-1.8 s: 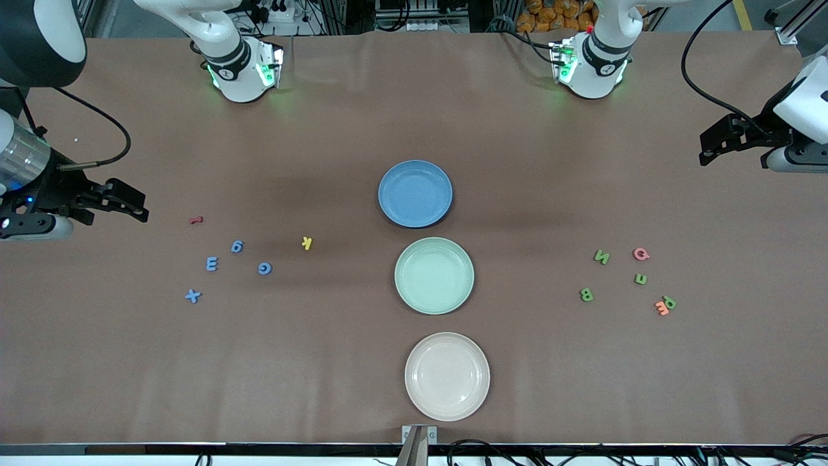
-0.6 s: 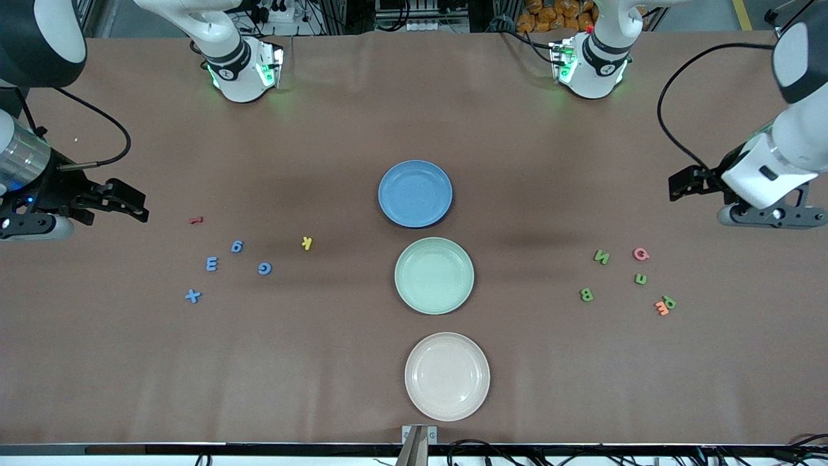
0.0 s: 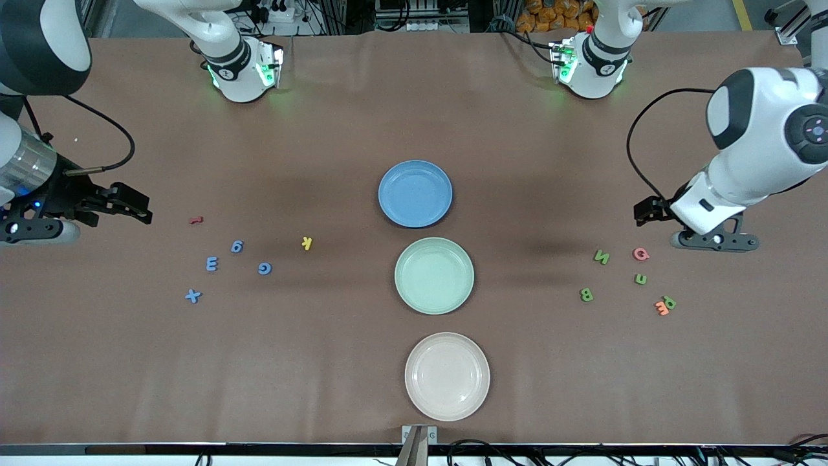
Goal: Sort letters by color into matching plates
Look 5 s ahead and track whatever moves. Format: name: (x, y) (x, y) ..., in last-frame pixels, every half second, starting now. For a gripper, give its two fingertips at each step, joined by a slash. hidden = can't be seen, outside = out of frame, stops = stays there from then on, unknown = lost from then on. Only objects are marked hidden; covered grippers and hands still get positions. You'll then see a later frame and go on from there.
robot's left gripper: (639, 223)/(682, 226) (615, 241)/(654, 246) (598, 255)/(631, 261) (592, 247)/(622, 258) (591, 240)/(619, 254) (590, 245)/(613, 257) (591, 247)/(613, 259) (594, 250)/(614, 261) (597, 254)/(610, 260) (598, 255)/(609, 261) (591, 266)/(602, 271)
robot's right gripper: (100, 222)/(149, 220) (143, 241)/(187, 237) (178, 242)/(216, 241) (193, 233)/(227, 236) (205, 236)/(236, 244) (210, 240)/(239, 249) (214, 242)/(242, 251) (218, 242)/(246, 252) (224, 244)/(245, 252) (229, 247)/(240, 251) (231, 247)/(238, 250)

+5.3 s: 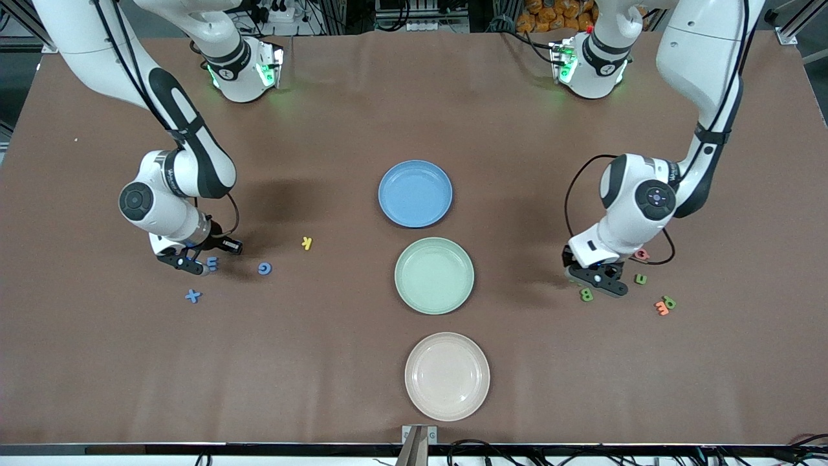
green letter N: hidden (522, 276) hidden hidden hidden (453, 281) stops
robot's left gripper: (571, 275)/(583, 280) (513, 272)/(525, 275) (453, 265)/(465, 268) (440, 269)/(456, 272) (440, 273)/(475, 278) (523, 297)/(561, 302) (542, 304)/(575, 298) (553, 307)/(586, 299) (562, 303)/(593, 296) (570, 299)/(598, 294) (574, 297)/(599, 293)
robot's right gripper: (231, 248)/(239, 250) (227, 253)/(236, 255) (246, 255)/(256, 255) (300, 241)/(310, 239) (350, 220)/(360, 217) (390, 206)/(399, 204) (394, 202)/(412, 198) (382, 208)/(415, 202) (337, 240)/(372, 236) (278, 266)/(314, 266) (239, 274)/(275, 274)

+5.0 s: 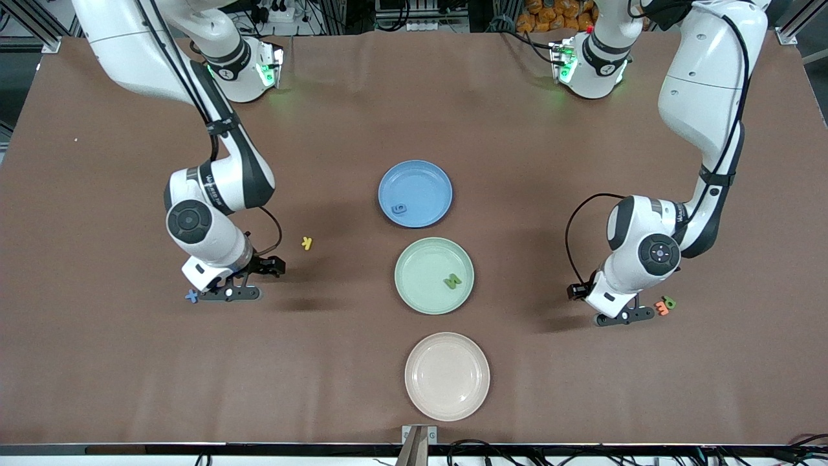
robot's left gripper: (574, 297)/(599, 293) (576, 296)/(596, 293) (576, 295)/(593, 292) (580, 295)/(589, 294) (556, 299)/(566, 298) (488, 280)/(498, 282) (459, 277)/(468, 280) (450, 281)/(459, 284) (442, 279)/(460, 284) (464, 293)/(500, 298) (528, 291)/(564, 296)
robot's right gripper: (240, 274)/(276, 274) (230, 275)/(265, 274) (236, 272)/(270, 271) (242, 268)/(275, 267) (246, 270)/(277, 269) (251, 271)/(275, 270) (256, 272)/(272, 271) (258, 272)/(270, 271) (255, 267)/(267, 266) (280, 258)/(292, 258) (334, 236)/(346, 236)

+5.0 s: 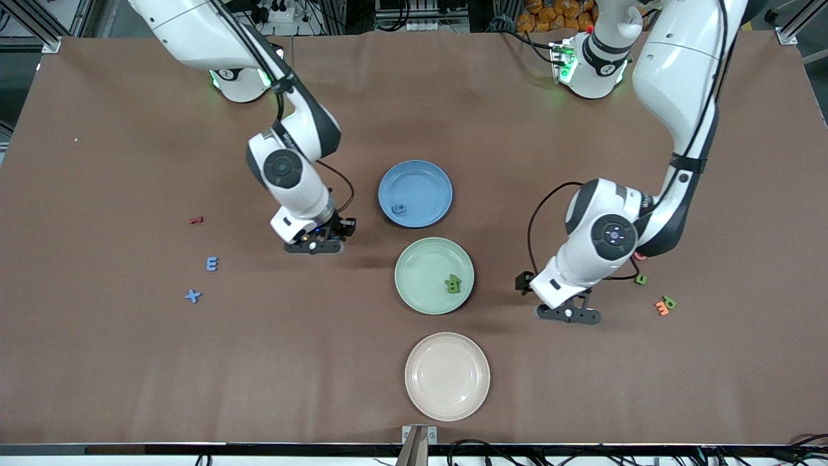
robot's left gripper: (523, 292)/(560, 296) (576, 285)/(613, 291) (596, 280)/(632, 285) (599, 273)/(634, 277) (621, 270)/(656, 278) (625, 269)/(661, 279) (628, 271)/(659, 280) (632, 273)/(660, 280) (634, 276)/(660, 282) (634, 278)/(658, 284) (634, 279)/(652, 283)
robot's right gripper: (330, 238)/(343, 238) (375, 205)/(387, 204) (398, 186)/(412, 186) (391, 186)/(422, 186) (367, 206)/(400, 208) (317, 230)/(352, 234) (247, 255)/(282, 260) (206, 261)/(241, 264) (186, 266)/(221, 266) (185, 265)/(219, 264) (194, 268)/(227, 267)

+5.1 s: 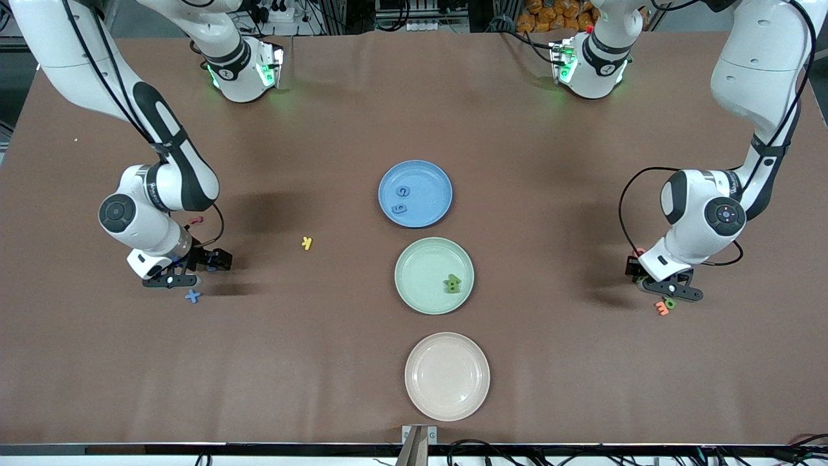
blue letter E: (212, 264) hidden hidden hidden hidden hidden hidden hidden hidden hidden (419, 179)
robot's left gripper: (633, 280)/(649, 283) (630, 281)/(640, 284) (584, 285)/(593, 288) (525, 287)/(536, 289) (475, 283)/(485, 285) (449, 281)/(459, 283) (448, 285)/(457, 287) (444, 287)/(457, 289) (439, 290)/(474, 295) (509, 297)/(546, 306) (582, 296)/(618, 314)
robot's right gripper: (195, 268)/(227, 267) (205, 269)/(220, 268) (207, 269)/(217, 268) (206, 269)/(216, 268) (213, 268)/(223, 268) (258, 266)/(268, 267) (319, 247)/(329, 248) (370, 213)/(380, 213) (399, 184)/(410, 185) (393, 180)/(420, 182) (366, 201)/(398, 207)

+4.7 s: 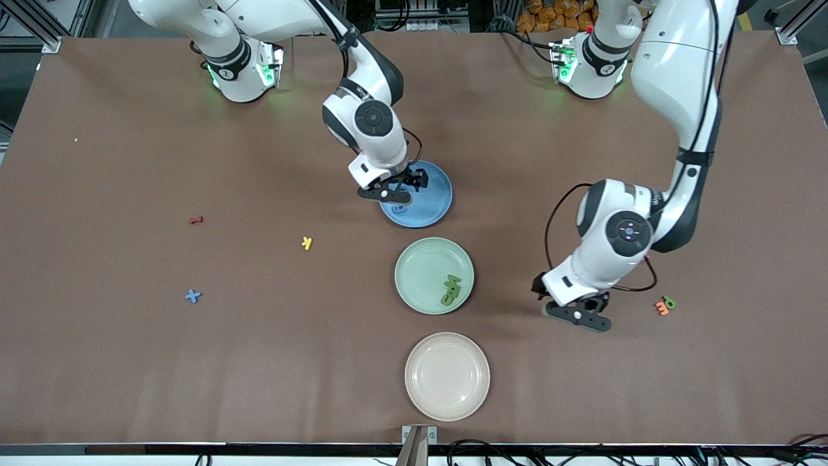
robot's left gripper: (540, 298)/(577, 309) (607, 294)/(640, 317) (638, 286)/(664, 315) (650, 284)/(678, 311) (653, 284)/(681, 309) (654, 286)/(681, 311) (655, 288)/(682, 312) (660, 292)/(682, 311) (660, 294)/(680, 311) (659, 297)/(675, 311) (661, 299)/(672, 309)
robot's right gripper: (384, 184)/(416, 188) (352, 210)/(385, 216) (290, 243)/(324, 251) (218, 265)/(251, 278) (183, 272)/(213, 288) (168, 287)/(197, 304) (170, 292)/(198, 309) (166, 290)/(194, 305) (170, 290)/(198, 305) (173, 292)/(200, 306) (187, 297)/(197, 303)

